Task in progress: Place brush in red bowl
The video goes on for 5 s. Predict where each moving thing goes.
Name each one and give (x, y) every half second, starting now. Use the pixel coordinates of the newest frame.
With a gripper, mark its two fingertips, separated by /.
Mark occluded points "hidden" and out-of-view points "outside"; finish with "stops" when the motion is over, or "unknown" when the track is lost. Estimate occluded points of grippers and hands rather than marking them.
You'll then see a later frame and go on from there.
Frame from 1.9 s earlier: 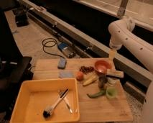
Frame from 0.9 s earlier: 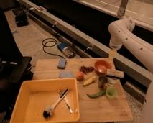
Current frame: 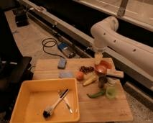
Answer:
robot's right gripper: (97, 65)/(95, 49) (89, 80)/(80, 64) (89, 86)/(77, 70) (82, 87)/(69, 74) (69, 90)/(54, 80) (61, 94)/(44, 85) (60, 96)/(44, 87) (58, 105)/(44, 95) (57, 110)/(44, 100) (53, 109)/(48, 104) (51, 106)/(50, 105)

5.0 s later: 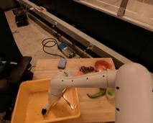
white dish brush with black bristles: (53, 102) (53, 95) (55, 88) (68, 78) (81, 69) (81, 69) (87, 63) (92, 62) (95, 62) (99, 62) (100, 63)
robot's right gripper: (51, 106)/(50, 105) (51, 101)/(50, 100) (53, 93)/(52, 92) (68, 84)/(68, 83) (80, 75)/(79, 74) (80, 75)/(79, 74) (85, 69)/(84, 68) (92, 66)/(91, 65) (95, 65)/(94, 64) (94, 65)/(94, 64) (97, 66)/(96, 65)

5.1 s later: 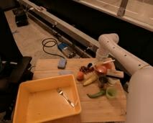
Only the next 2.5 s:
white dish brush with black bristles: (101, 64) (99, 68) (100, 68) (100, 69) stops
robot's right gripper: (96, 67)/(96, 66) (95, 72)/(93, 68) (97, 74)/(94, 66) (100, 71)/(97, 63) (104, 68)/(101, 59) (104, 66)/(102, 57)

